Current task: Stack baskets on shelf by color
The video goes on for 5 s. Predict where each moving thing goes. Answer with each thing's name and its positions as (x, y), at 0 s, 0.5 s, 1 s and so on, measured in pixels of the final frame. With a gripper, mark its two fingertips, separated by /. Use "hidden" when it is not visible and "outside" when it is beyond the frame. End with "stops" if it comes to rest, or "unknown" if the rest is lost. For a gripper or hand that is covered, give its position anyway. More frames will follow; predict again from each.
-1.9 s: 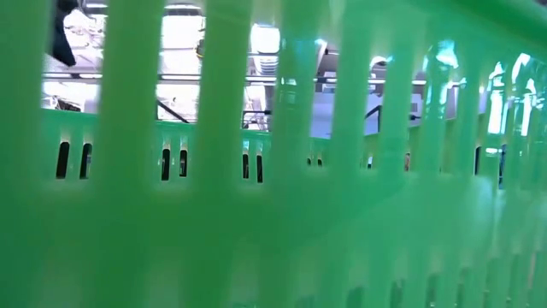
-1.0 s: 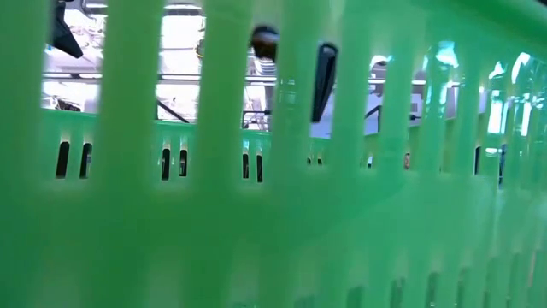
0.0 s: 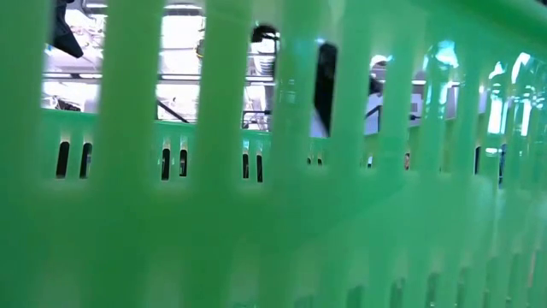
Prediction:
black slotted basket: hidden hidden hidden (210, 34) (205, 48) (204, 70) (208, 94) (211, 108) (210, 111) (208, 118) (208, 131)
robot's right gripper: (333, 148)/(349, 149) (322, 180)/(339, 179) (333, 188)/(335, 189) (247, 72)/(247, 72) (217, 46)/(218, 46) (205, 104)/(205, 104) (225, 108)/(225, 108) (233, 115)/(233, 115) (232, 114)/(232, 114) (230, 121)/(230, 121) (226, 139)/(227, 140)

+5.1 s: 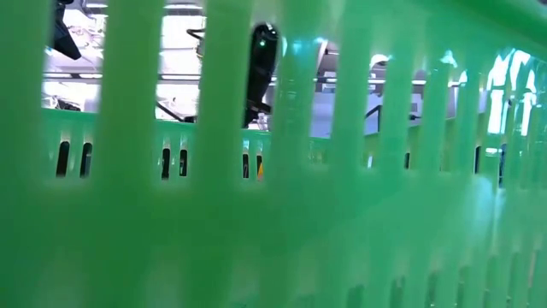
green slotted basket: (273, 163) (273, 163) (273, 163) (273, 163) (273, 163) (273, 163) (273, 163) (284, 164) (309, 169) (334, 174) (273, 54)
black slotted basket: (208, 133) (208, 133) hidden hidden hidden hidden hidden hidden hidden hidden (203, 154)
robot's right gripper: (229, 141)/(229, 141) (229, 140)/(231, 141) (221, 136)/(229, 139) (205, 72)/(211, 78) outside (341, 15)/(347, 24) (400, 34)/(406, 52) (398, 80)/(424, 113) (388, 207)/(411, 203) (382, 206)/(383, 206) (308, 46)/(308, 46)

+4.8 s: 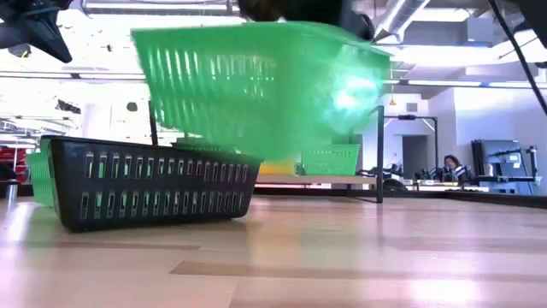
green slotted basket: (261, 87) (289, 15) (301, 35) (330, 101) (331, 132) (331, 133) (336, 134) (341, 135) stops
green slotted basket: (330, 160) (330, 160) (330, 160) (330, 160) (330, 160) (330, 160) (334, 160) (337, 160) (340, 160) stops
robot's right gripper: (328, 97)/(328, 97) (318, 20)/(319, 20) (316, 53)/(316, 53) (333, 112)/(333, 112) (331, 137)/(331, 137) (331, 137)/(331, 137) (331, 137)/(331, 137) (345, 134)/(345, 134) (347, 138)/(347, 138) (343, 138)/(343, 138) (341, 138)/(341, 138)

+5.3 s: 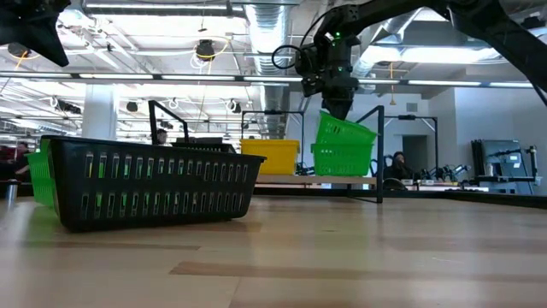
green slotted basket: (345, 134) (344, 141) (344, 149) (343, 156) stops
robot's left gripper: (65, 67)/(65, 67) (65, 67)/(65, 67) (65, 67)/(65, 67) (65, 67)/(65, 67) (62, 68)/(62, 68) (51, 88)/(51, 88) (106, 68)/(106, 68) (142, 46)/(142, 46) (110, 70)/(110, 70) (104, 108)/(105, 108) (98, 121)/(110, 124)
robot's right gripper: (339, 138)/(338, 139) (334, 138)/(334, 139) (335, 139)/(334, 139) (308, 106)/(309, 107) (295, 65)/(298, 67) (285, 26)/(288, 29) (297, 26)/(300, 29) (305, 22)/(308, 25) outside outside outside

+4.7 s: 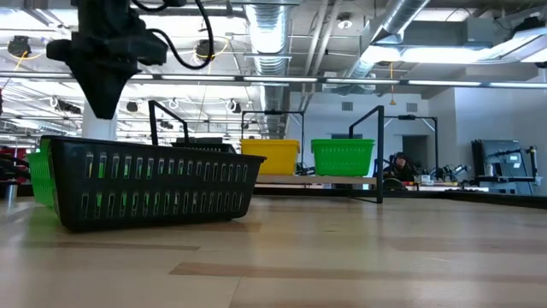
green slotted basket: (111, 178) (111, 178) (111, 178) (109, 178) (109, 178) (109, 178) (109, 178) (115, 178) (119, 178) (147, 150) (193, 103)
robot's left gripper: (103, 118)/(107, 119) (87, 128)/(101, 132) (87, 154)/(102, 158) (92, 165)/(108, 167) (101, 151)/(114, 154) (98, 146)/(109, 150) (85, 159)/(94, 163) (97, 169)/(109, 172) (103, 170)/(115, 172) (91, 191)/(102, 193) (127, 181)/(127, 181)

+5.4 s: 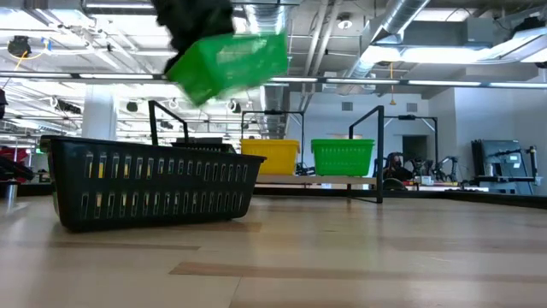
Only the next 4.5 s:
green slotted basket: (229, 66) (229, 65) (178, 87) (124, 136) (114, 169) (117, 177) stops
robot's left gripper: (223, 89)/(223, 89) (238, 74)/(238, 74) (156, 95)/(156, 95) (90, 152)/(90, 152) (88, 180)/(88, 180) (91, 180)/(98, 180) (129, 134)/(143, 133) (112, 100)/(122, 105) (100, 117)/(112, 119) (95, 131)/(112, 132)

